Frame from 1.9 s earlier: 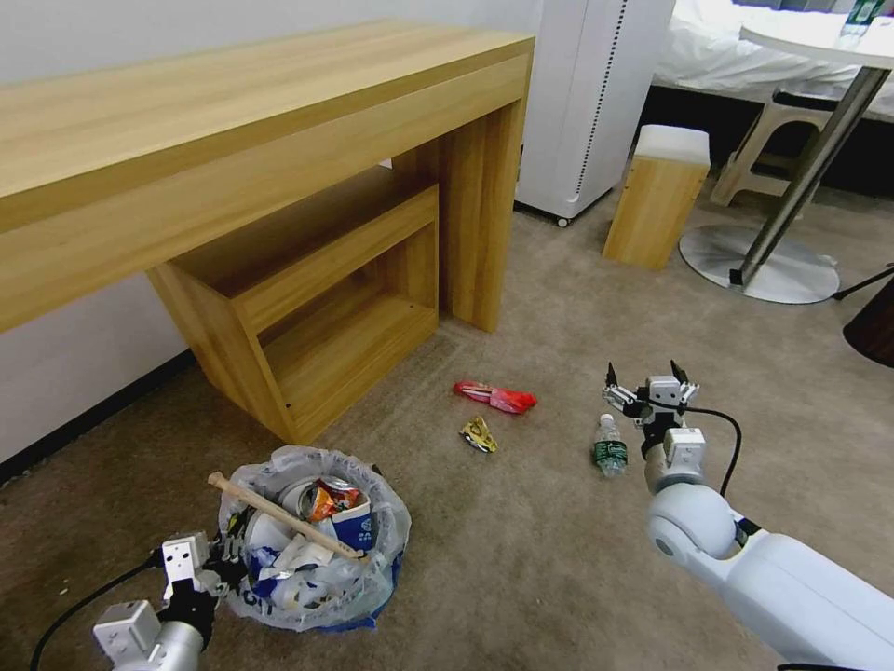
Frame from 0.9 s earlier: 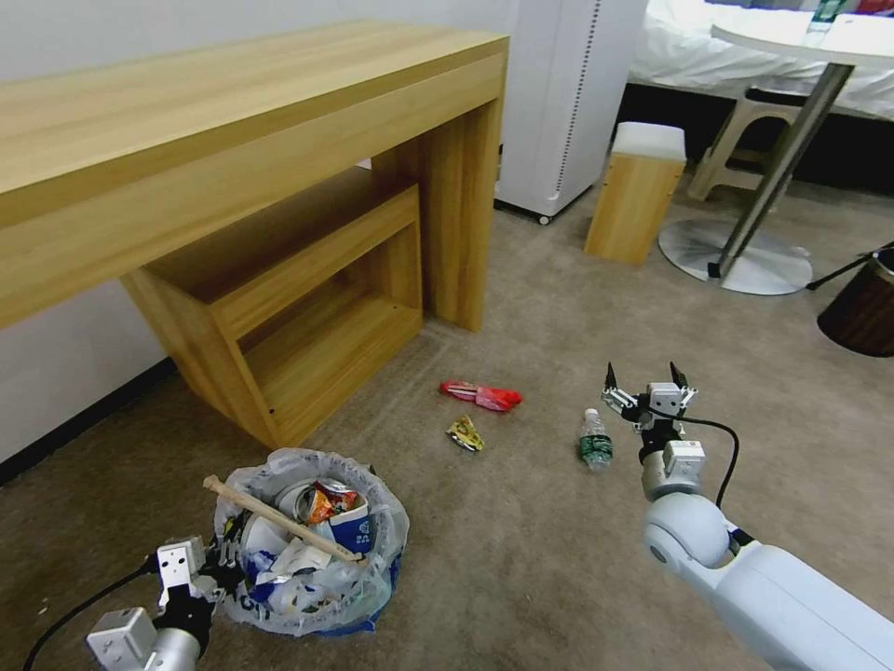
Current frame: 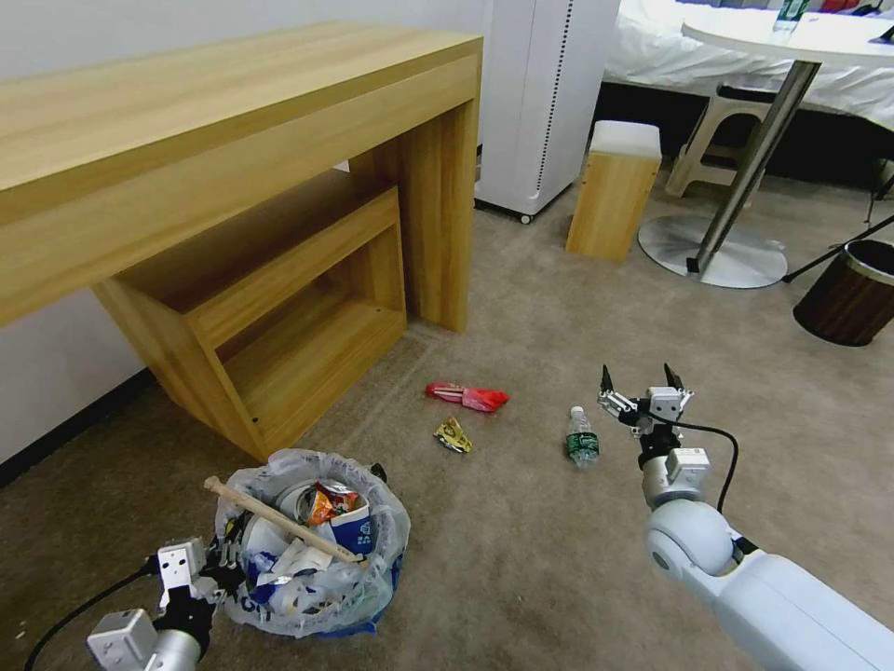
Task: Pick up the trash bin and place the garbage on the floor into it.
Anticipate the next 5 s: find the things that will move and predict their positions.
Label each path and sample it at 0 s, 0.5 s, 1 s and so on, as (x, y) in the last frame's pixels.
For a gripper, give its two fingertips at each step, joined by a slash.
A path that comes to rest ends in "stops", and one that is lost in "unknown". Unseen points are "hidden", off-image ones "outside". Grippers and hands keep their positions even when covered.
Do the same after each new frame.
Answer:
blue trash bin with plastic liner: (314, 544) (316, 544) (326, 555) (326, 556) (325, 558) (325, 558) (328, 556) (328, 554) (327, 553) stops
yellow snack wrapper: (453, 436) (455, 470) (455, 477) (457, 484) (457, 494) (457, 502) (457, 502) (457, 502) (456, 502) (457, 501) (454, 488)
plastic bottle with green label: (581, 438) (594, 473) (595, 479) (599, 488) (601, 497) (602, 505) hidden (602, 505) stops
red wrapper with chopsticks: (468, 397) (472, 426) (472, 431) (474, 438) (474, 445) stops
robot's left gripper: (241, 520)/(242, 520) (242, 520)/(244, 520) (254, 524)/(256, 523) (254, 524)/(256, 524) (254, 527)/(256, 527) (257, 528)/(259, 527) stops
robot's right gripper: (666, 367)/(605, 368) (663, 369)/(602, 370) (651, 364)/(591, 367) (643, 368)/(584, 372) (618, 382)/(562, 390) (576, 430)/(529, 438) (540, 470)/(495, 483) (523, 481)/(484, 496) (491, 485)/(456, 503) (471, 493)/(456, 502) (478, 497)/(478, 497)

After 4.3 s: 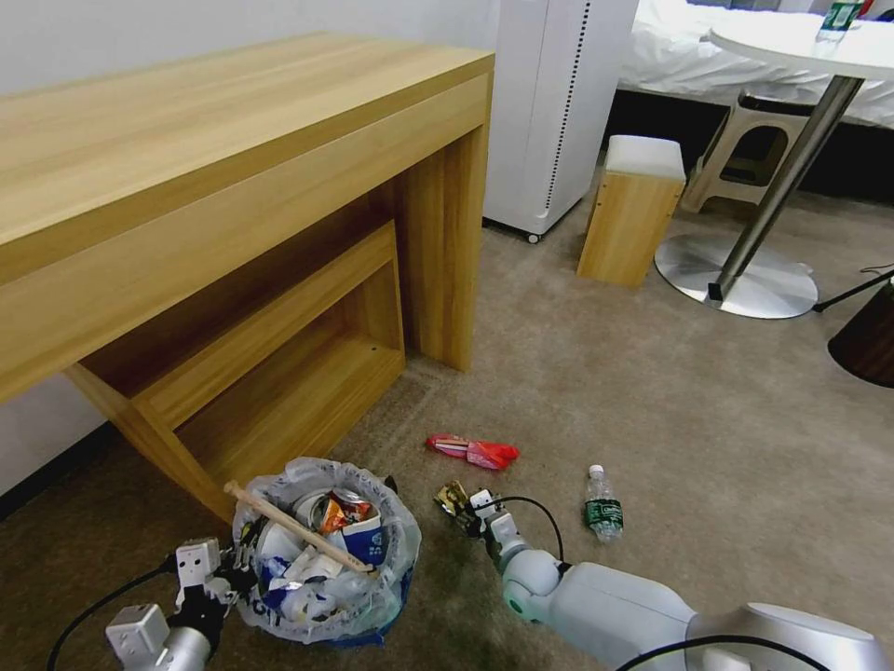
yellow snack wrapper: (455, 502) (460, 500) (435, 456) (402, 401) (332, 495) (339, 519) (349, 526) (352, 535) (348, 539) stops
robot's right gripper: (480, 490)/(455, 503) (471, 498)/(467, 500) (479, 467)/(479, 467) (409, 404)/(409, 404) (352, 493)/(352, 493) (352, 518)/(352, 519) (362, 504)/(351, 526) (395, 400)/(355, 438) (558, 315)/(503, 329) (649, 328)/(588, 335) (662, 335)/(600, 340)

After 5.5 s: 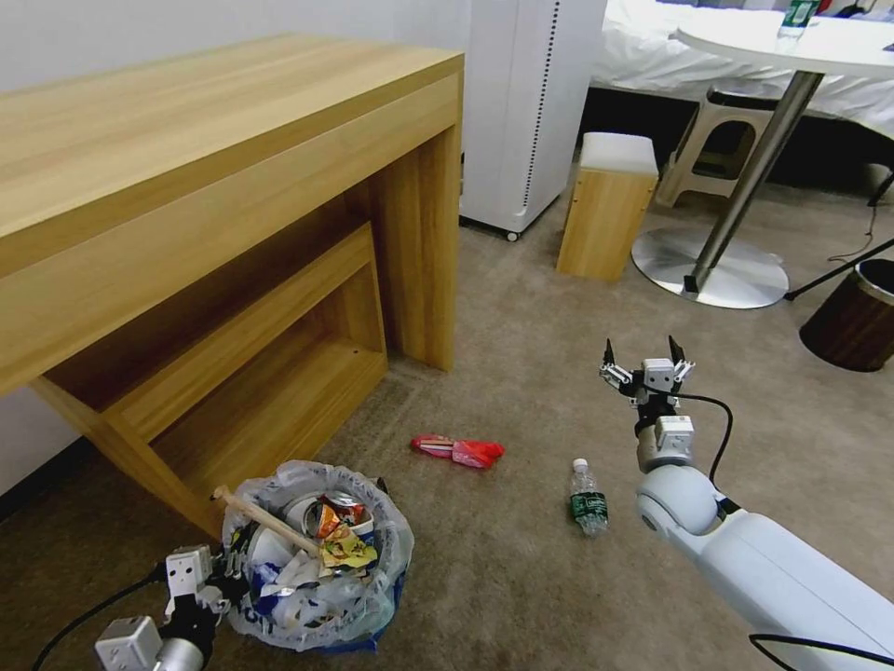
plastic bottle with green label: (587, 498) (573, 492) (573, 492) (573, 497) (579, 524) (587, 557) (595, 590) stops
red wrapper with chopsticks: (458, 450) (444, 450) (444, 450) (443, 455) (443, 478) (444, 505) (444, 533) stops
robot's right gripper: (670, 339)/(608, 342) (671, 339)/(609, 341) (672, 342)/(609, 346) (671, 344)/(609, 347) (668, 345)/(606, 348) (665, 344)/(604, 348) (662, 351)/(602, 356) (663, 372)/(604, 377) (641, 492)/(586, 491) (646, 586)/(591, 595) (644, 593)/(595, 604)

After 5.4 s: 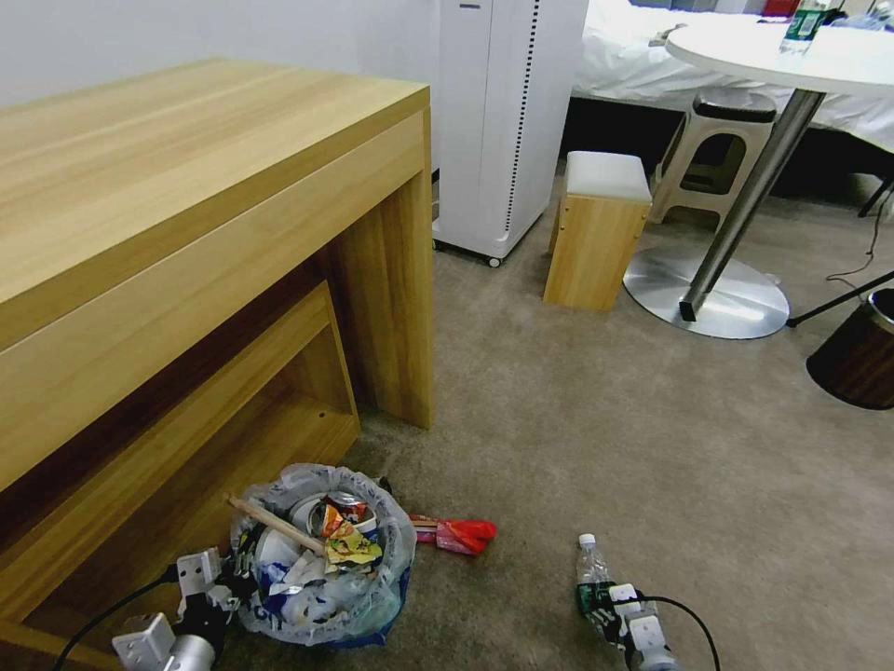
yellow snack wrapper: (352, 545) (356, 544) (356, 542) (353, 542) (359, 540) (362, 540) (358, 545) (360, 549) (363, 554) (354, 558) (345, 562)
plastic bottle with green label: (595, 586) (596, 584) (595, 568) (514, 407) (395, 425) (358, 467) (335, 491) (334, 486) (332, 491) (326, 501) (320, 509)
robot's left gripper: (254, 533)/(256, 533) (260, 535)/(261, 534) (259, 532)/(261, 532) (255, 530)/(256, 530) (259, 524)/(261, 524) (258, 521)/(260, 520) (254, 517)/(256, 517) (257, 518)/(259, 517) (257, 521)/(259, 520) (254, 525)/(256, 525) (235, 534)/(237, 534)
robot's right gripper: (631, 593)/(594, 602) (619, 589)/(585, 601) (602, 570)/(594, 572) (523, 425)/(521, 426) (406, 435)/(405, 438) (372, 475)/(371, 478) (348, 496)/(347, 498) (353, 484)/(342, 503) (368, 451)/(334, 501) (449, 367)/(402, 402) (530, 361)/(482, 389)

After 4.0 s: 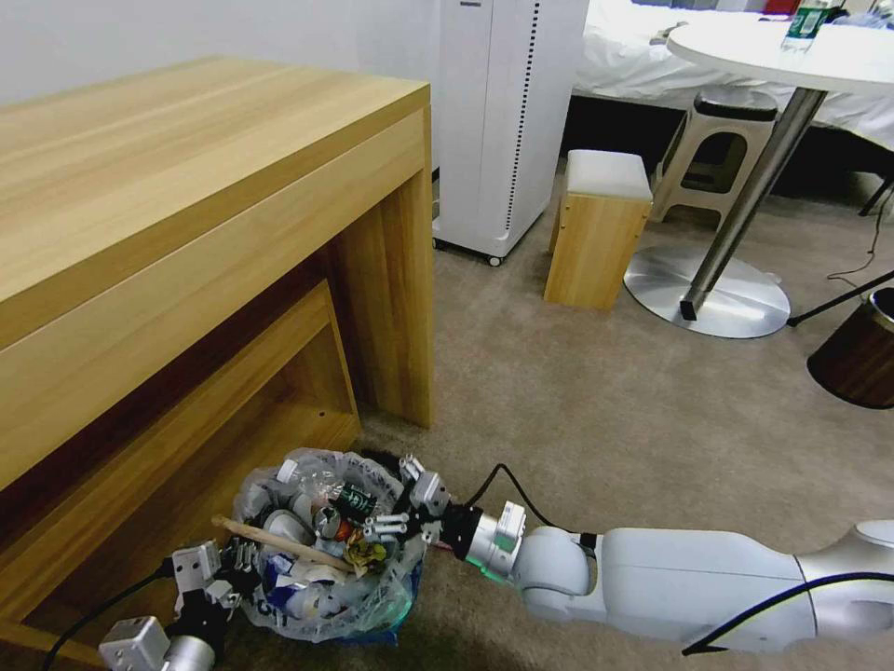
blue trash bin with plastic liner: (328, 547) (321, 552) (314, 557) (307, 562) (300, 568) (304, 563) (308, 558) stops
yellow snack wrapper: (363, 554) (354, 558) (345, 562) (339, 566) (332, 570) (337, 565) (341, 560) (345, 556) stops
plastic bottle with green label: (332, 491) (326, 501) (320, 509) (313, 512) (306, 516) (309, 510) (313, 505) (316, 502) (318, 503) stops
robot's left gripper: (257, 521)/(259, 520) (254, 525)/(256, 525) (235, 534)/(237, 534) (217, 549)/(219, 548) (225, 543)/(227, 542) (231, 535)/(233, 535) (233, 530)/(235, 530) (235, 530)/(237, 530) stops
robot's right gripper: (368, 451)/(334, 501) (449, 367)/(402, 402) (530, 361)/(482, 389) (546, 372)/(500, 400) (531, 457)/(497, 496) (517, 490)/(494, 523) (504, 503)/(484, 534) (476, 511)/(458, 542) (463, 517)/(446, 545) (446, 525)/(433, 547) (451, 529)/(444, 541)

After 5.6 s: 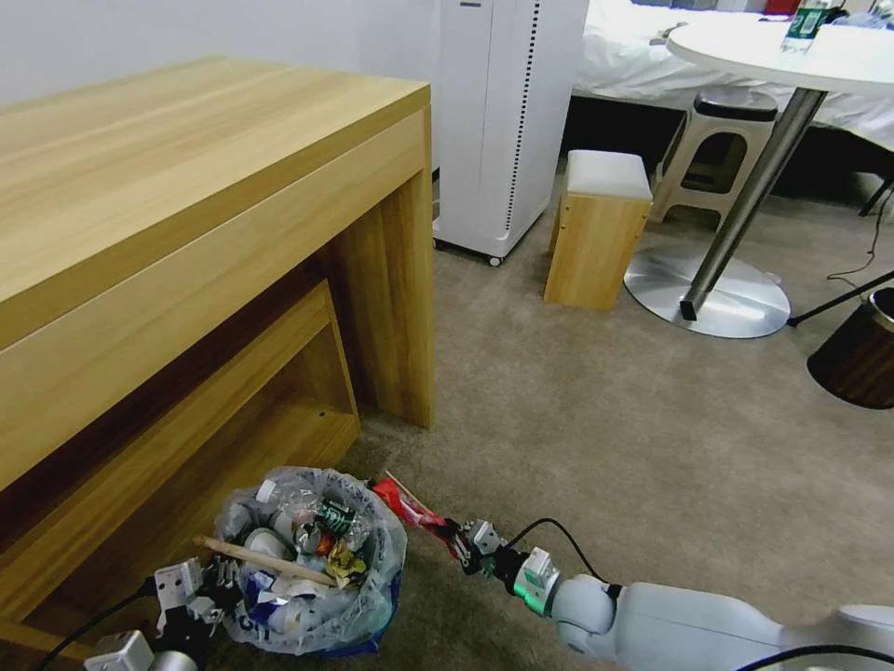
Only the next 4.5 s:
blue trash bin with plastic liner: (310, 562) (312, 558) (315, 555) (317, 551) (319, 551) (320, 558) (320, 570) (320, 582) stops
plastic bottle with green label: (314, 512) (317, 508) (319, 505) (319, 503) (319, 505) (320, 513) (323, 524) (326, 535) stops
red wrapper with chopsticks: (418, 514) (368, 514) (319, 513) (293, 540) (287, 546) (288, 553) (294, 563) (299, 572) (300, 571) (295, 566)
robot's left gripper: (238, 539)/(240, 539) (241, 542)/(243, 542) (244, 533)/(246, 532) (244, 527)/(246, 526) (245, 526)/(247, 525) (246, 528)/(248, 528) (241, 535)/(243, 535) (248, 557)/(250, 557) (255, 564)/(257, 564) (245, 570)/(255, 567)
robot's right gripper: (434, 522)/(433, 523) (417, 497)/(416, 497) (346, 485)/(346, 486) (324, 537)/(324, 538) (318, 538)/(315, 548) (334, 515)/(316, 566) (341, 437)/(304, 510) (403, 345)/(356, 397) (473, 303)/(424, 344) (499, 300)/(448, 338)

